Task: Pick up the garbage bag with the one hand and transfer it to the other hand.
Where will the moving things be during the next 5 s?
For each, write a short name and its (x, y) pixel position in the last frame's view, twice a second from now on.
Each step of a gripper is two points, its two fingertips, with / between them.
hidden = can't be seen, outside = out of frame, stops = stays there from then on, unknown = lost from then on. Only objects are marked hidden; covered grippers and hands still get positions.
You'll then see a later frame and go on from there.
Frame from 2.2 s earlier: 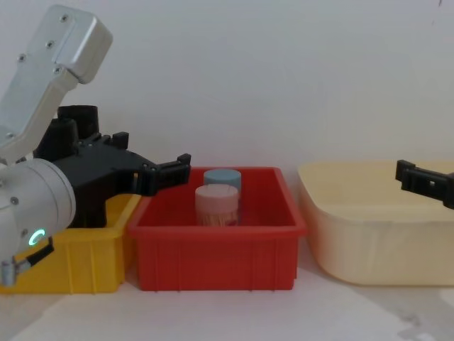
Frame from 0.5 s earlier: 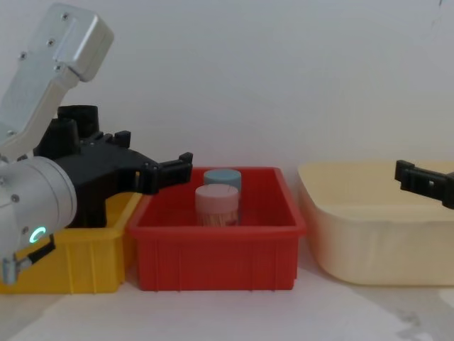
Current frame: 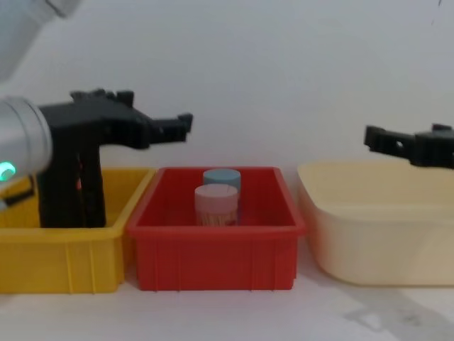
left gripper: (189, 127)/(131, 102) (99, 77)/(41, 55) (40, 87)/(0, 73) (49, 115)/(7, 103) (66, 142)/(29, 134) (87, 157)/(52, 149) (93, 160)/(61, 153) (94, 161)/(62, 153) (94, 161)/(62, 153) (92, 161)/(67, 154) (88, 160)/(77, 156)
right gripper: (434, 138)/(367, 137) (325, 89)/(280, 87) (236, 89)/(227, 88) (222, 106)/(218, 107) (213, 119)/(209, 120) (202, 138)/(198, 138) (189, 160)/(188, 159) (182, 180)/(185, 177) (186, 197)/(190, 192) (191, 207)/(194, 201) (196, 209)/(199, 204)

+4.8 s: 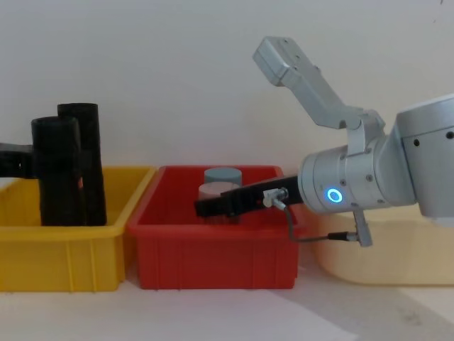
black garbage bag roll: (61, 188) (62, 188) (65, 169) (88, 111) (140, 65) (200, 63) (260, 62) (299, 61) (306, 61) stops
pink-lidded toothpick jar: (220, 221) (220, 221) (221, 202) (242, 141) (295, 106) (356, 141) (417, 176) (450, 198) (441, 200) stops
left gripper: (89, 160)/(76, 156) (87, 159)/(79, 156) (88, 141)/(80, 138) (106, 81)/(98, 81) (155, 30)/(144, 33) (216, 32)/(204, 34) (276, 33)/(264, 36) (316, 34)/(302, 37) (323, 33)/(309, 36) stops
right gripper: (196, 209)/(199, 204) (196, 209)/(199, 204) (198, 189)/(200, 184) (219, 126)/(221, 124) (248, 78)/(250, 77) outside outside outside (453, 94)/(453, 92) (453, 70)/(414, 72) (399, 60)/(348, 73)

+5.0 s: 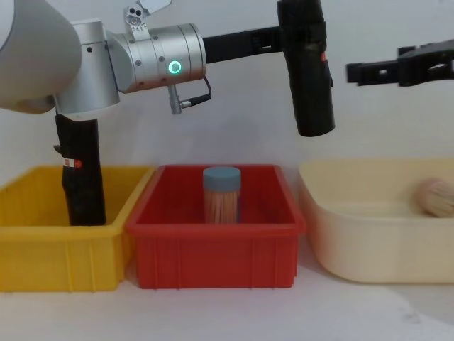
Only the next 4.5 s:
black garbage bag roll: (307, 61) (307, 61) (307, 61) (307, 61) (304, 61) (301, 62) (308, 70) (357, 112) (405, 154) (434, 179)
left gripper: (325, 33)/(311, 36) (325, 33)/(311, 36) (325, 33)/(311, 36) (325, 33)/(311, 36) (325, 32)/(311, 36) (324, 32)/(311, 36) (325, 32)/(310, 36) (329, 31)/(305, 36) (334, 30)/(301, 35) (336, 29)/(298, 35)
right gripper: (399, 60)/(348, 73) (358, 69)/(326, 77) (316, 77)/(304, 81) (275, 85)/(282, 85) (272, 85)/(282, 84) (270, 84)/(281, 84) (280, 83)/(289, 83) (337, 78)/(327, 80) (394, 74)/(366, 78) (428, 71)/(389, 76)

